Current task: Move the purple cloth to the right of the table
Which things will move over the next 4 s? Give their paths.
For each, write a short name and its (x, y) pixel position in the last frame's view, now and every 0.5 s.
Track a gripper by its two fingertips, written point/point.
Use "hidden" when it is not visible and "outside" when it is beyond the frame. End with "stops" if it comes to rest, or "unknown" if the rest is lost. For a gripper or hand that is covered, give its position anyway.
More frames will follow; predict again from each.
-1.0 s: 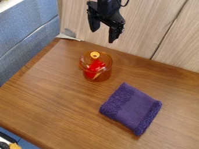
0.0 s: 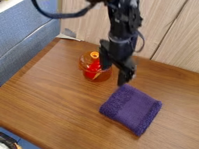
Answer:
purple cloth: (131, 108) (131, 108) (131, 108) (122, 108) (88, 109) (58, 107) (44, 96) (43, 95) (43, 95)
black robot gripper: (105, 69)/(121, 85) (112, 89)/(126, 108) (123, 99)/(135, 118) (113, 101)/(126, 119) (79, 103)/(94, 118) (48, 103)/(66, 114) (33, 95)/(53, 100) (32, 86)/(53, 92) (36, 73)/(58, 78)

